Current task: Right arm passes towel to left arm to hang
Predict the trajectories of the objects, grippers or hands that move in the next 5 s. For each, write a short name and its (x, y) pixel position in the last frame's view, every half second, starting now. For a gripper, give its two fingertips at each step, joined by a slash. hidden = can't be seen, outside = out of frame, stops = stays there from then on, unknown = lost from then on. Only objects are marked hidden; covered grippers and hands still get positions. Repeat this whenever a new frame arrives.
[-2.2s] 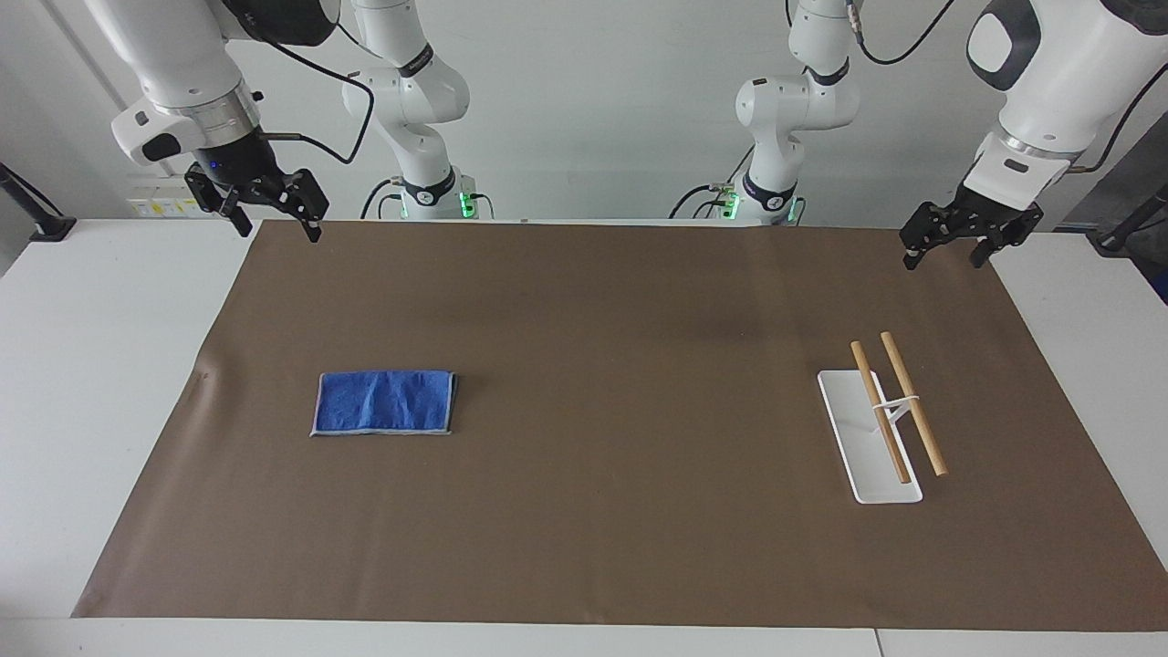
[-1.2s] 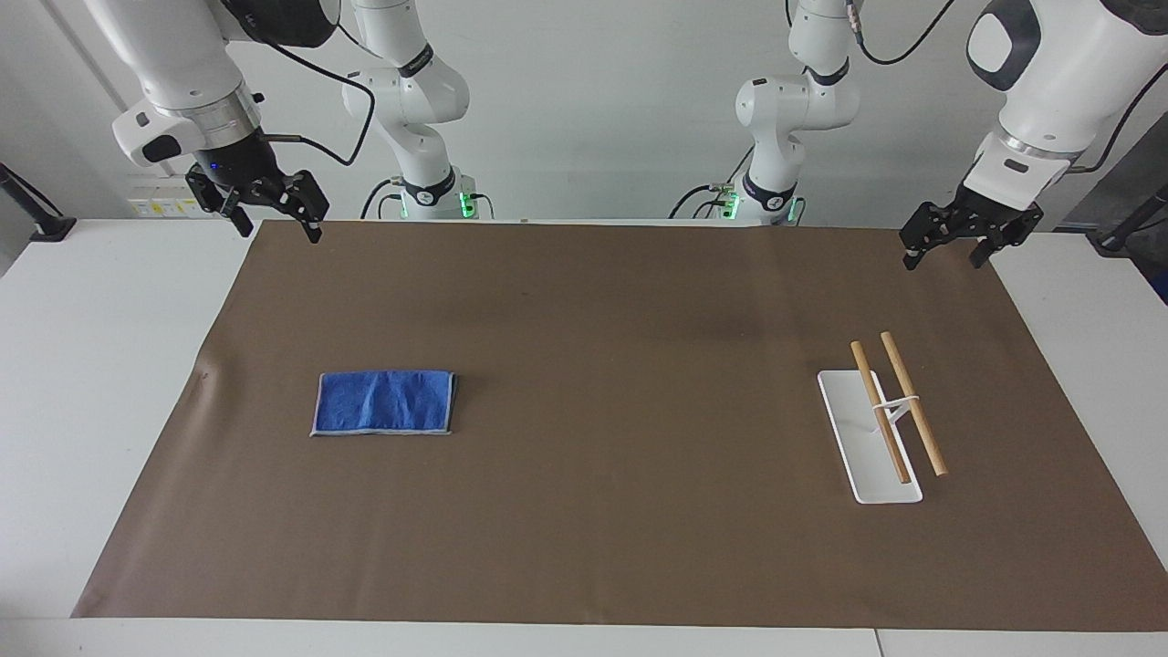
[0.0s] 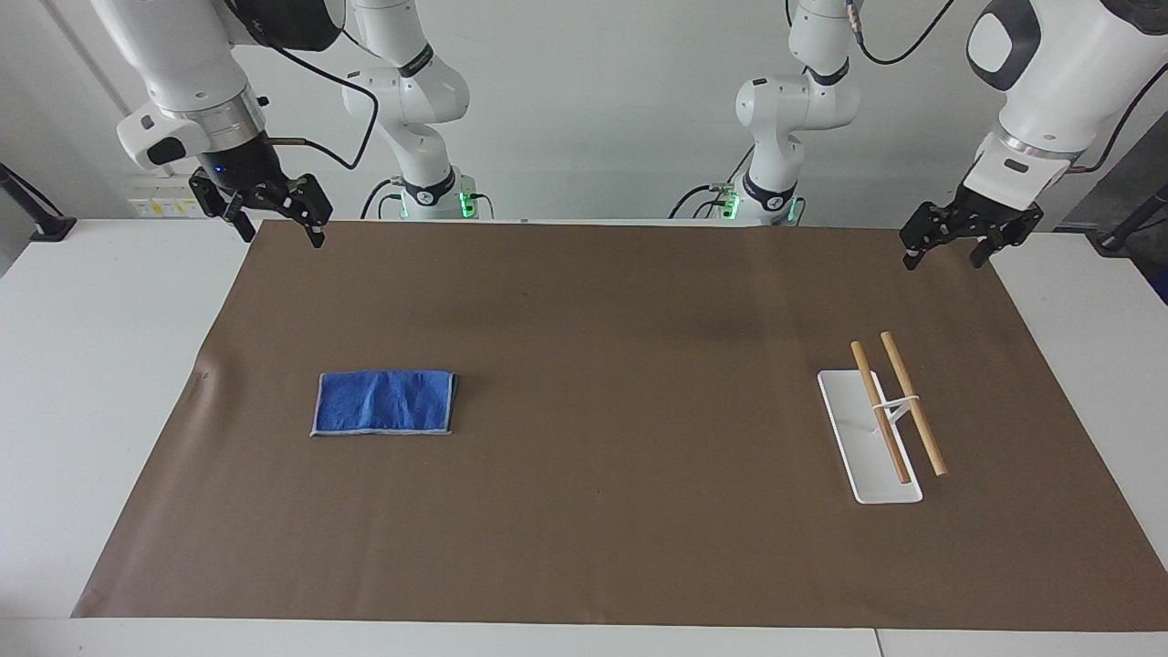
blue towel: (383, 403) (383, 403) (383, 403) (383, 403) (383, 403) (383, 403) (387, 405) (399, 408) (428, 402) (484, 379) (582, 334)
robot's left gripper: (912, 265)/(974, 262) (912, 265)/(974, 262) (912, 265)/(974, 262) (912, 265)/(974, 262) (912, 265)/(974, 262) (912, 265)/(974, 262) (915, 264)/(977, 261) (917, 264)/(979, 261) (908, 264)/(970, 261) (899, 265)/(962, 264) (866, 261)/(925, 271)
robot's right gripper: (252, 238)/(316, 243) (289, 323)/(352, 325) (333, 408)/(389, 405) (352, 420)/(402, 412) (354, 416)/(404, 409) (345, 411)/(395, 405) (351, 410)/(392, 406) (376, 407)/(378, 406) (388, 389)/(390, 389) (472, 364)/(474, 363) (572, 322)/(573, 321)

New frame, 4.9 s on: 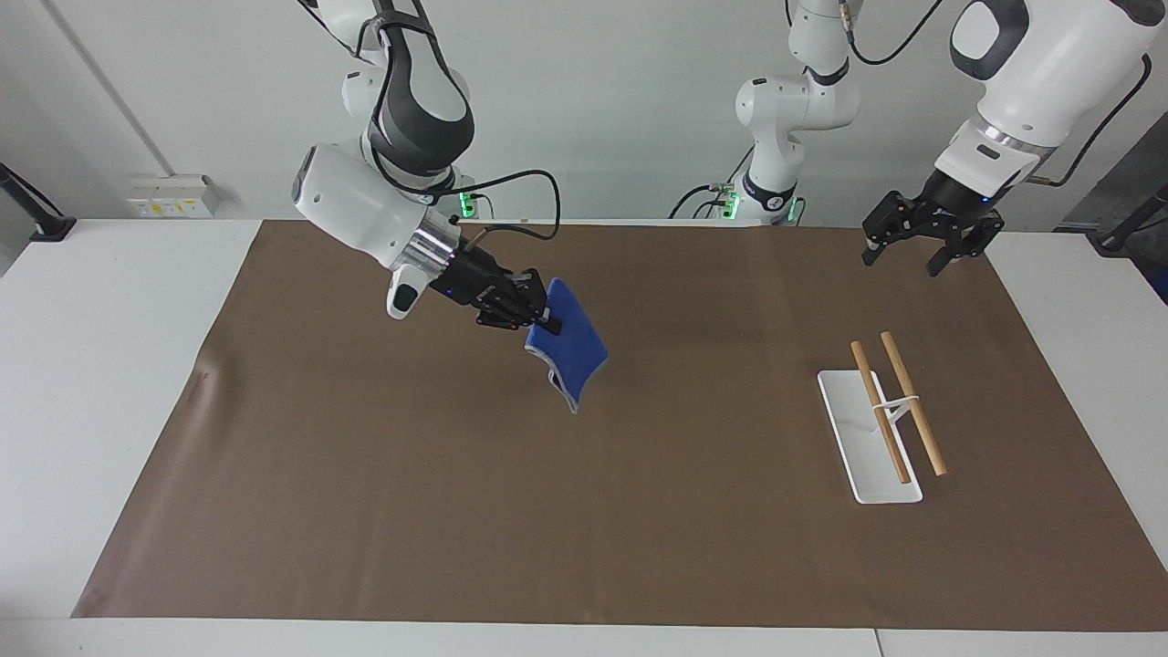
blue towel: (569, 343) (648, 286) (697, 257) (709, 252) (709, 252) (708, 252) (707, 253) (703, 257) (704, 254) (701, 263) (711, 303)
robot's left gripper: (869, 261)/(930, 270) (835, 259)/(890, 274) (801, 262)/(844, 266) (781, 265)/(807, 250) (769, 265)/(778, 241) (752, 258)/(754, 246) (751, 273)/(749, 254) (742, 265)/(741, 259) stops
robot's right gripper: (559, 330)/(560, 329) (645, 269)/(646, 267) (691, 247)/(692, 246) (701, 242)/(701, 241) (700, 243)/(701, 242) (700, 244)/(701, 242) (700, 244)/(701, 243) (698, 248)/(698, 247) (703, 248)/(703, 247) (693, 263)/(695, 258) (612, 321)/(654, 290)

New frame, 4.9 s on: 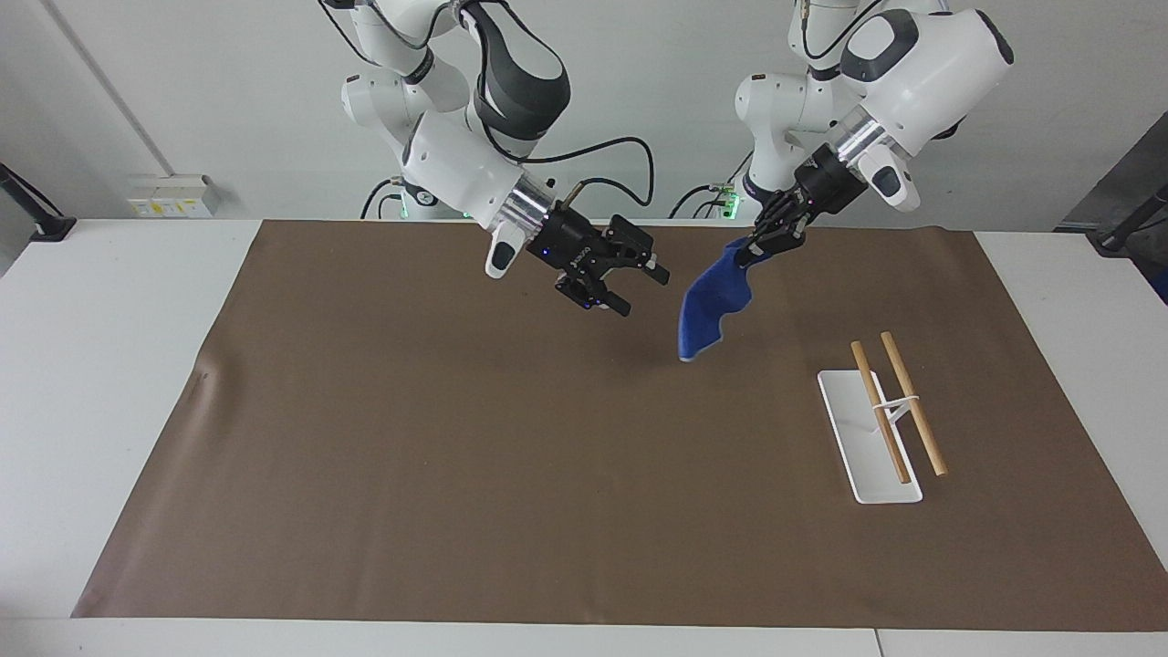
blue towel: (714, 301) (702, 314) (755, 329) (796, 352) (847, 391) (873, 406) (908, 417) (921, 410) (891, 416) stops
robot's left gripper: (739, 261)/(739, 260) (748, 265)/(748, 264) (781, 284)/(782, 284) (833, 323)/(834, 323) (876, 359)/(878, 359) (914, 383)/(915, 383) (975, 393)/(976, 393) (1004, 382)/(1005, 382) (986, 376)/(1018, 380) (964, 353)/(1022, 363) (927, 322)/(988, 329)
robot's right gripper: (629, 311)/(664, 282) (497, 375)/(551, 352) (414, 358)/(475, 352) (338, 295)/(403, 299) (249, 255)/(315, 264) (248, 260)/(312, 268) (255, 253)/(317, 260) (247, 253)/(310, 258) (246, 253)/(309, 257) (247, 250)/(311, 254) (248, 236)/(311, 240)

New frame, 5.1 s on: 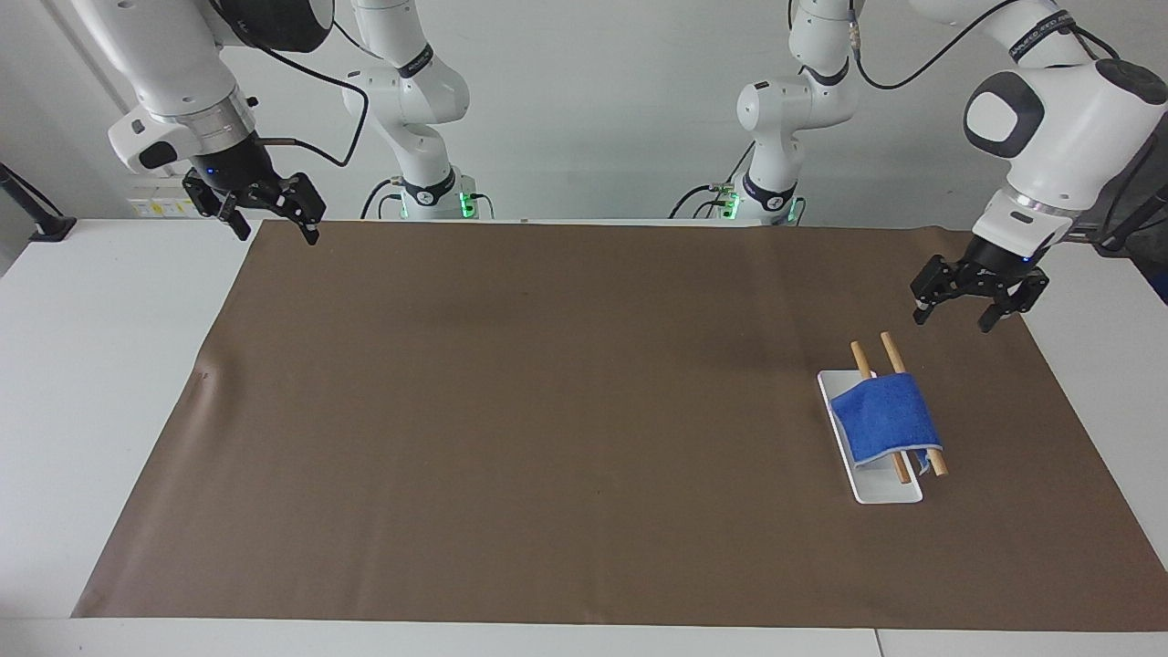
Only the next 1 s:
robot's left gripper: (919, 319)/(979, 325) (867, 280)/(927, 280) (879, 261)/(944, 260)

